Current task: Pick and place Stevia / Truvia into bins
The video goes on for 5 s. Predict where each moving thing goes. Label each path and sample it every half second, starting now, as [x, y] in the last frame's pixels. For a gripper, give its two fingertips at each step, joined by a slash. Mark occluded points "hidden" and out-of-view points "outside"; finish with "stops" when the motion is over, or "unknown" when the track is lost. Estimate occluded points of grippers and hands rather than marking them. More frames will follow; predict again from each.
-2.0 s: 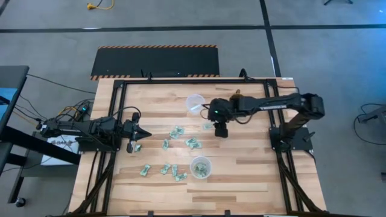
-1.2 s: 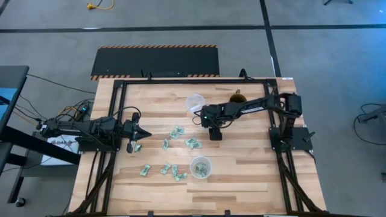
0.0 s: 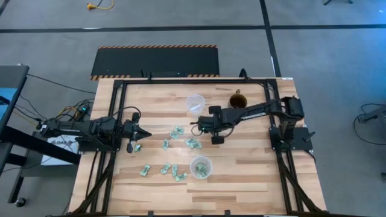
green sweetener packet: hidden [206, 143] hidden [202, 168] stops
robot's right gripper: [212, 126]/[212, 125] [206, 144]/[206, 144] [203, 161]/[203, 161] [204, 165]/[203, 164] [202, 161]/[201, 157] [212, 142]/[211, 138] [214, 143]/[214, 139] [208, 136]/[207, 132] [207, 142]/[206, 139] [205, 146]/[204, 143] [205, 147]/[204, 142]

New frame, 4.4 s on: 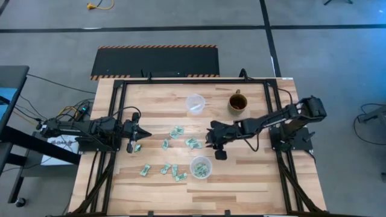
green sweetener packet: [196, 145] [196, 145] [196, 145] [196, 145] [195, 145] [194, 145] hidden hidden [200, 150] [199, 166] [196, 171]
robot's right gripper: [206, 146]/[206, 144] [204, 147]/[204, 142] [205, 147]/[204, 141] [204, 149]/[203, 144] [201, 148]/[201, 143] [198, 151]/[197, 144] [199, 149]/[198, 143] [201, 145]/[201, 144] [207, 137]/[207, 137] [203, 166]/[203, 165] [197, 174]/[197, 173]

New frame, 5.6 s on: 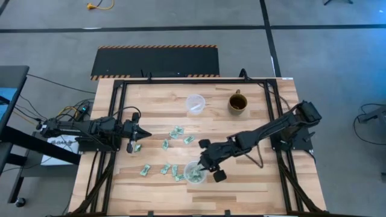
robot's left gripper: [151, 135]/[151, 135] [151, 135]/[151, 135] [152, 135]/[152, 135] [152, 135]/[151, 135] [152, 135]/[152, 135] [152, 134]/[152, 134] [149, 131]/[149, 131] [136, 137]/[132, 143] [159, 135]/[158, 143] [159, 137]/[162, 143] [161, 139]/[165, 144]
robot's right gripper: [200, 170]/[198, 166] [216, 128]/[216, 125] [232, 128]/[232, 126] [241, 122]/[241, 120] stops

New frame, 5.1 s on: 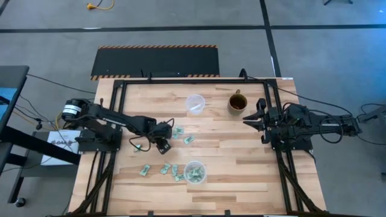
robot's left gripper: [162, 139]/[165, 145] [164, 141]/[167, 146] [164, 141]/[167, 145] [173, 136]/[173, 136] [190, 102]/[190, 102] [195, 99]/[195, 99] [198, 101]/[198, 103] [189, 111]/[190, 115] [177, 125]/[178, 132] [173, 133]/[174, 140] [174, 131]/[173, 137]

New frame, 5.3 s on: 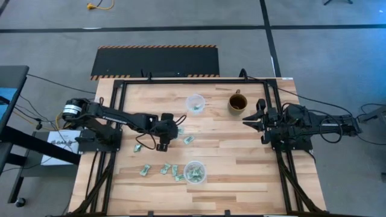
green sweetener packet: hidden hidden hidden hidden [189, 105] [196, 101] [196, 103] [196, 104] stops
robot's left gripper: [174, 131]/[173, 138] [174, 133]/[173, 139] [174, 135]/[173, 138] [177, 132]/[177, 132] [189, 103]/[189, 103] [196, 99]/[196, 99] [195, 101]/[195, 101] [194, 101]/[195, 105] [180, 115]/[181, 119] [171, 130]/[171, 136] [178, 127]/[177, 132]

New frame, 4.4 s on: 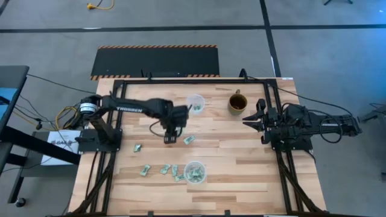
green sweetener packet: hidden hidden [179, 130] hidden hidden hidden [192, 105] [194, 101] [196, 100] [196, 103] [196, 107]
robot's left gripper: [174, 128]/[174, 134] [177, 125]/[177, 131] [180, 125]/[179, 131] [179, 126]/[178, 132] [178, 126]/[177, 132] [180, 126]/[180, 127] [185, 114]/[185, 114] [191, 96]/[191, 96] [194, 100]/[194, 100] [194, 99]/[194, 101] [189, 107]/[189, 112]

